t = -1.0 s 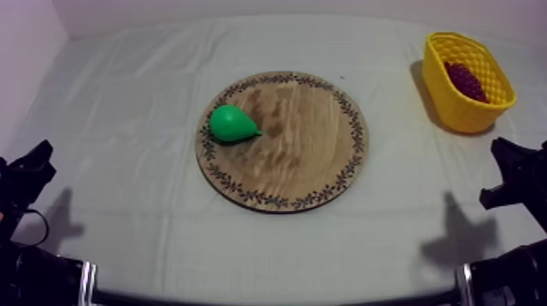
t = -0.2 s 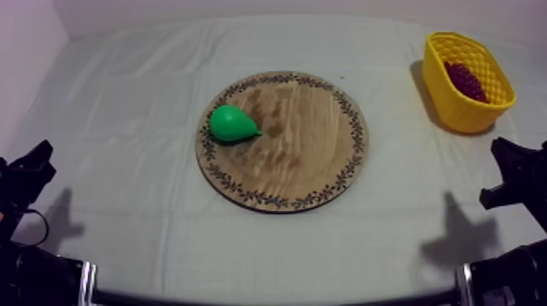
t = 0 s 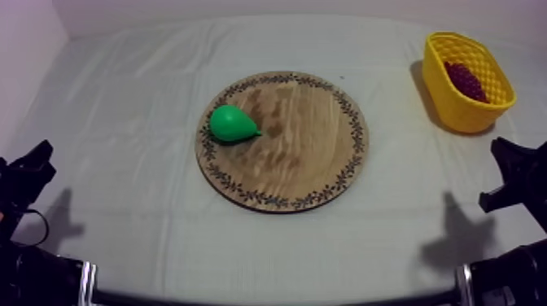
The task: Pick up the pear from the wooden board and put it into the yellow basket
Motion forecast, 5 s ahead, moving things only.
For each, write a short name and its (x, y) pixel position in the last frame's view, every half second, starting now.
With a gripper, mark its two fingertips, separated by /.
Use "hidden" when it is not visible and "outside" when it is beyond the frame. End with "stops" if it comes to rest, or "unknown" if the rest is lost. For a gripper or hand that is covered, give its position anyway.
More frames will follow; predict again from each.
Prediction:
robot's right gripper: (498, 146)/(499, 146) (498, 145)/(499, 145) (511, 98)/(512, 98) (473, 15)/(473, 15) outside outside (246, 52)/(246, 51) (238, 71)/(243, 48) (227, 108)/(239, 50) (229, 125)/(239, 73) (232, 140)/(240, 92)

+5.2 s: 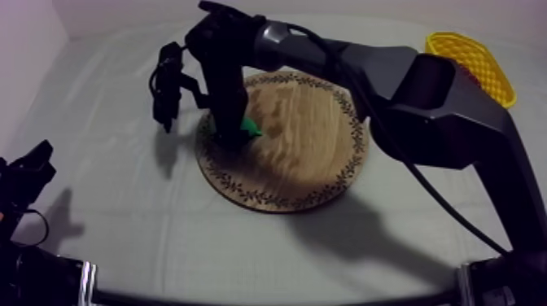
green pear: (232, 124) (236, 104) (256, 70) (325, 1) hidden (490, 34) (474, 83) (465, 103) stops
robot's right gripper: (231, 142)/(240, 96) (230, 135)/(237, 103) (243, 81)/(253, 49) outside outside (473, 37)/(505, 36) (453, 63)/(491, 58) (460, 44)/(501, 44) (479, 38)/(521, 35) (497, 100)/(536, 92) (501, 148)/(516, 144)

